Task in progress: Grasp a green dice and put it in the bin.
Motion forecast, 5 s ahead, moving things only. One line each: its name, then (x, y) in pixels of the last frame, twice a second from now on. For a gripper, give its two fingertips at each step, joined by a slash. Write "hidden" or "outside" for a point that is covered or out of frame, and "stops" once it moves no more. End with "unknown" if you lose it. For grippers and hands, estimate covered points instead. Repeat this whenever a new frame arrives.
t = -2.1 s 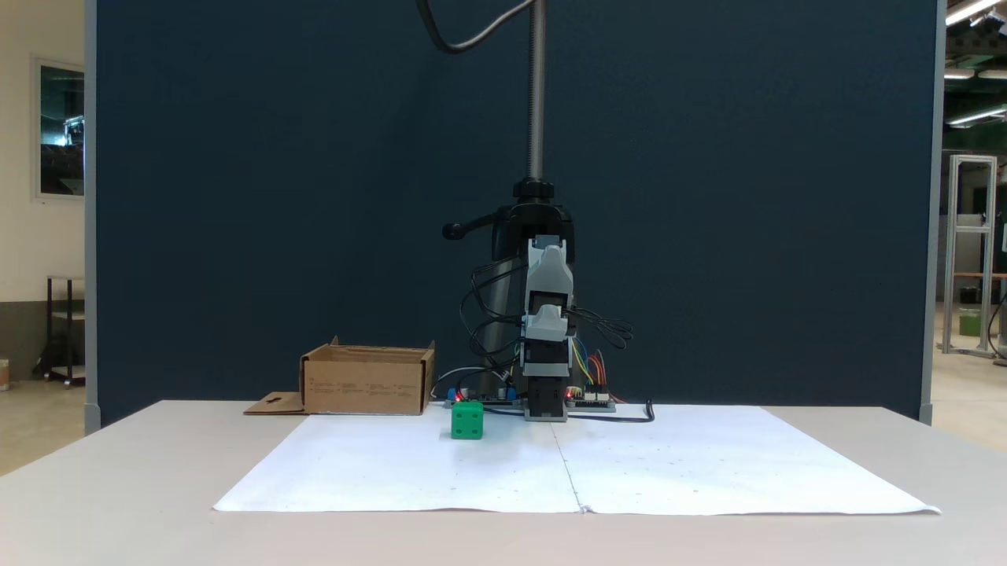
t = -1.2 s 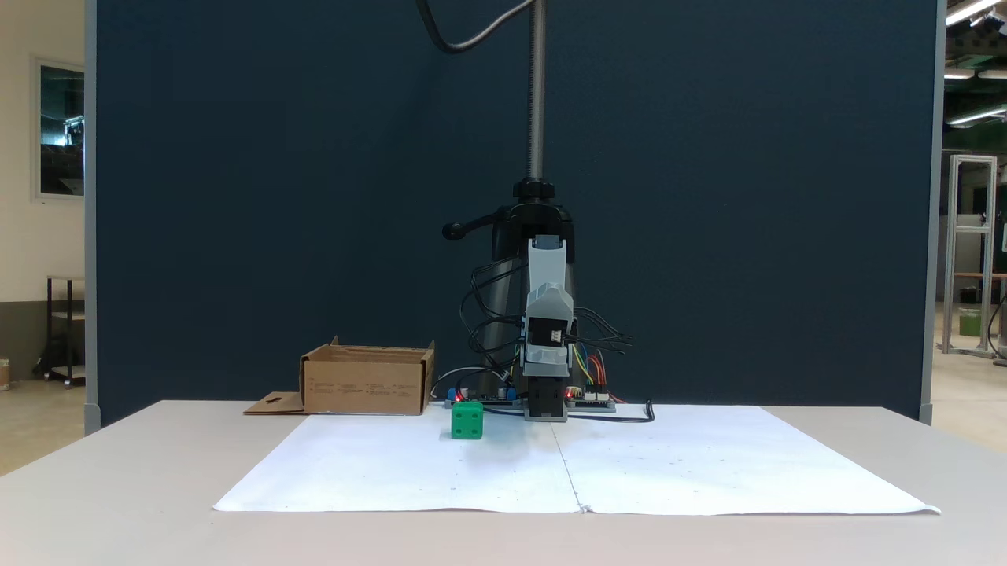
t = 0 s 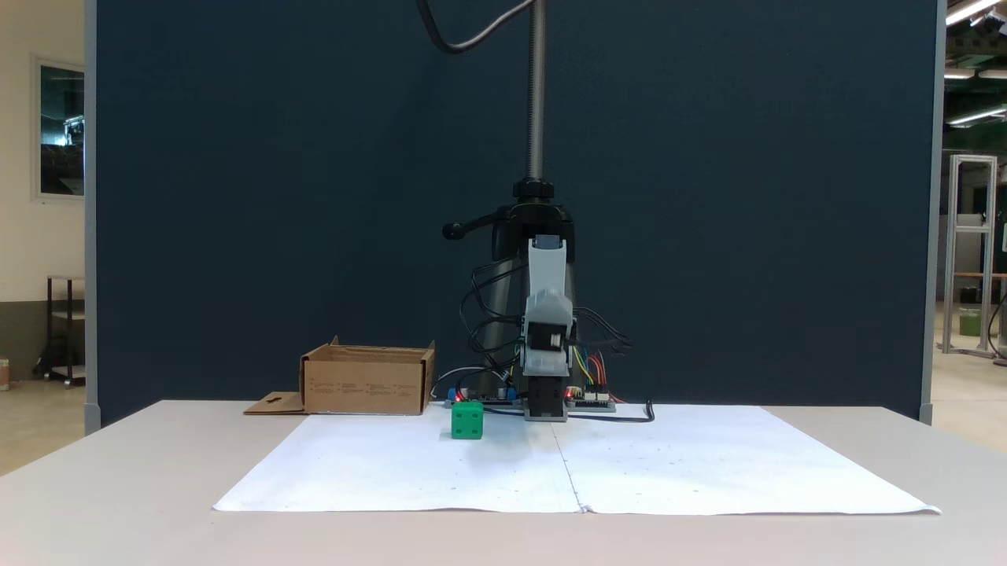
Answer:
robot gripper: (546, 291)/(546, 316) (534, 358)/(536, 366) (525, 378)/(530, 374) (515, 366)/(522, 363) (504, 354)/(514, 353) (491, 365)/(507, 363) (484, 375)/(501, 373) (477, 385)/(495, 382) (473, 395)/(491, 391) (469, 405)/(487, 400) (463, 412)/(482, 408)

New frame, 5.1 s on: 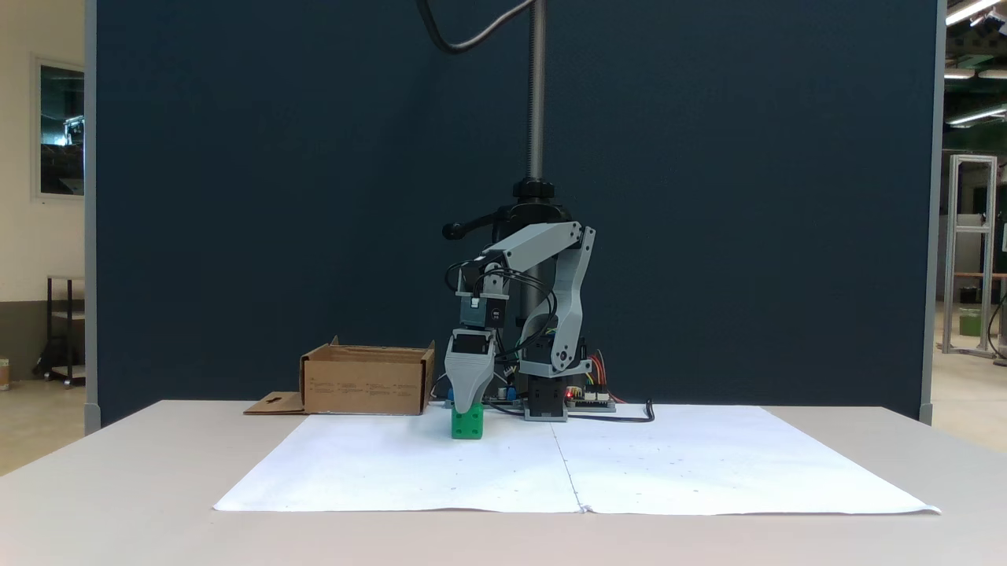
green dice: (467, 420) (467, 420) (467, 420) (467, 420) (467, 420) (458, 419) (421, 363) (377, 327) (356, 316) hidden hidden
robot gripper: (463, 414)/(481, 409) (458, 423)/(478, 418) (454, 433)/(473, 426) (454, 436)/(471, 429) (456, 438)/(470, 429) (445, 435)/(460, 429) (397, 371)/(423, 376) (352, 329)/(383, 344) (334, 318)/(367, 336) (335, 323)/(376, 343) (318, 285)/(360, 320)

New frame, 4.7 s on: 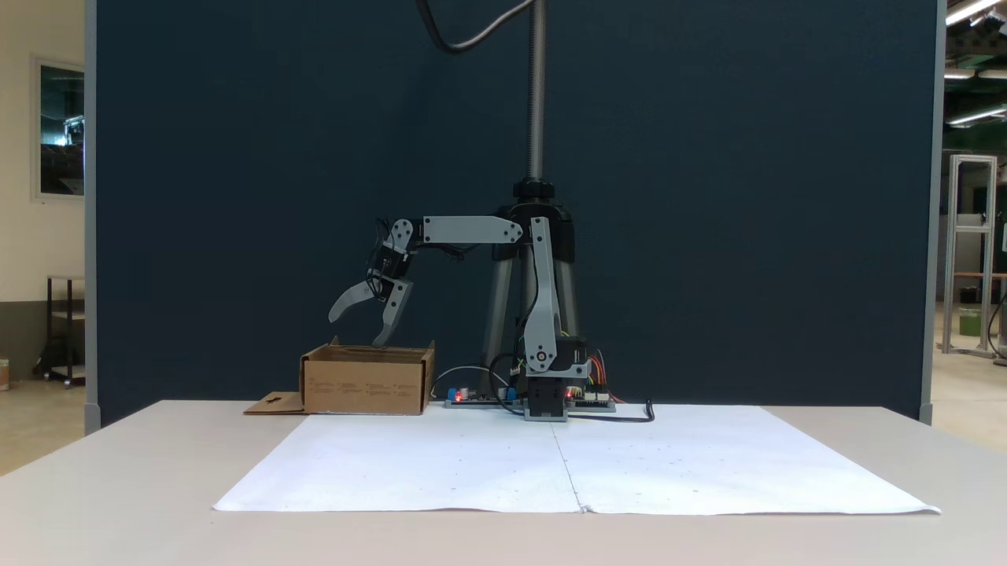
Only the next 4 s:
robot gripper: (330, 321)/(378, 344) (310, 261)/(348, 303) (362, 241)/(395, 294) (499, 298)/(511, 343) (549, 390)/(549, 391) (549, 396)/(549, 398) (549, 403)/(549, 404) (551, 344)/(550, 357) (552, 269)/(551, 296)

